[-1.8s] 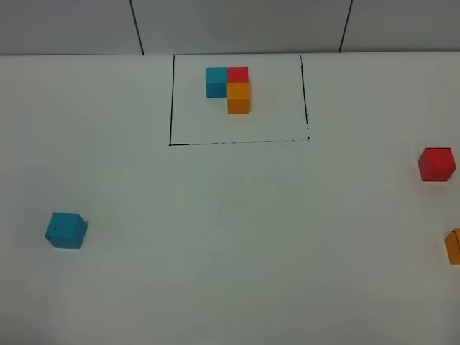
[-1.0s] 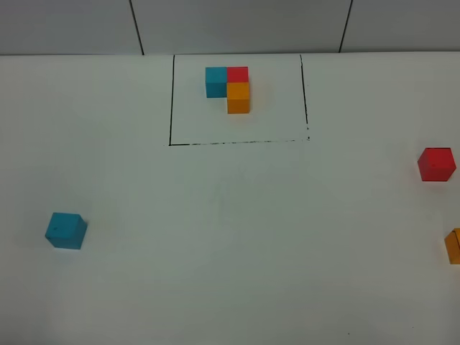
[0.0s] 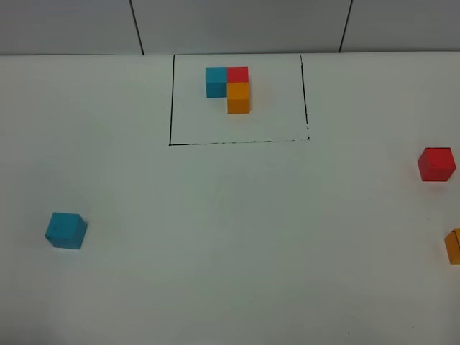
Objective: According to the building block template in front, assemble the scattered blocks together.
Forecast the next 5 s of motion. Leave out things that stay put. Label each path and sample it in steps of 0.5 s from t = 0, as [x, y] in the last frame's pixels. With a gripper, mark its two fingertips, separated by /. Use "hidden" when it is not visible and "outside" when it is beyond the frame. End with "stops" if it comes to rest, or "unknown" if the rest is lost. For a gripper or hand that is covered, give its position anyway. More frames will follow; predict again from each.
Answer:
teal cube: [66, 231] [66, 231] [66, 231] [66, 231] [66, 231] [66, 231] [66, 229] [68, 224] hidden [213, 147] [232, 164]
left gripper: outside outside [0, 221]/[27, 222] [1, 230]/[58, 231] [19, 234]/[75, 236] [35, 237]/[89, 240] [40, 240]/[87, 242] [62, 223]/[89, 227] [134, 167]/[147, 182] [209, 149]/[212, 170] [230, 161]/[225, 185]

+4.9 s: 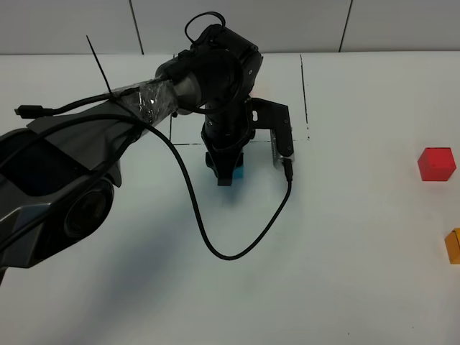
left gripper: [230, 161]/[225, 185] [232, 163]/[227, 187] [233, 164]/[228, 188] [225, 158]/[220, 182] [180, 123]/[176, 146] [135, 87]/[132, 109] [40, 106]/[39, 121] outside outside outside outside

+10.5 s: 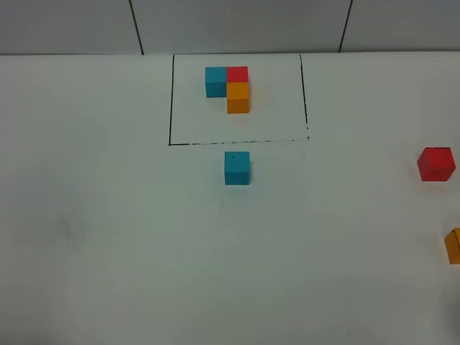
red cube: [436, 165] [436, 165] [436, 165] [436, 165] [436, 165] [436, 165] [436, 165] [436, 165] [424, 164] [374, 161] [323, 158]
right gripper: outside outside outside outside [453, 207]/[459, 207] [435, 185]/[459, 184] [412, 168]/[459, 167] [406, 170]/[459, 169] [404, 176]/[442, 172] [367, 177]/[389, 166] [330, 179]/[336, 160]

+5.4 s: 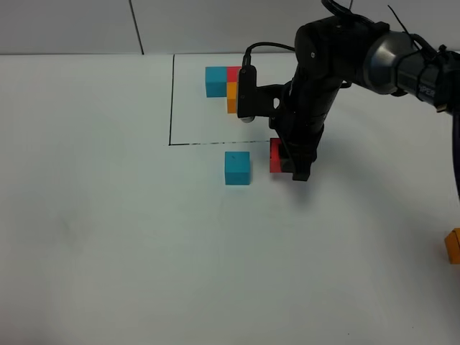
red cube: [282, 155] [277, 160] [271, 165] [266, 169] [263, 169] stops
right gripper: [300, 180]/[294, 155] [292, 184]/[287, 159] [285, 187]/[281, 163] [278, 191]/[275, 166] [275, 191]/[272, 167] [274, 192]/[270, 168] [275, 193]/[271, 168] [275, 192]/[271, 167] [318, 186]/[337, 167] [384, 178]/[440, 169] [420, 223]/[459, 219]

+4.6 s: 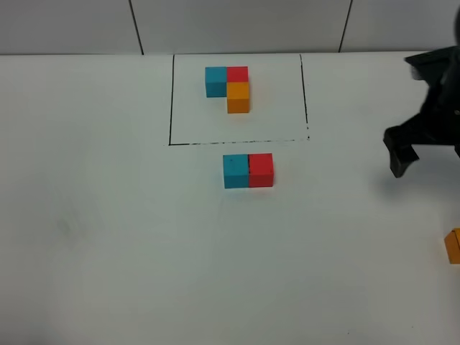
orange cube: [458, 246] [458, 246] [458, 246] [458, 246] [448, 231] [377, 218] [302, 204] [274, 200] [268, 200] [264, 198] [262, 196]
right gripper: [397, 176]/[459, 170] [426, 234]/[459, 232] [438, 250]/[459, 249] [443, 259]/[459, 258] [429, 247]/[459, 249] [359, 233]/[392, 234] [285, 219]/[318, 219] [258, 216]/[290, 214] [252, 217]/[284, 214] [248, 215]/[279, 212] [247, 211]/[277, 209]

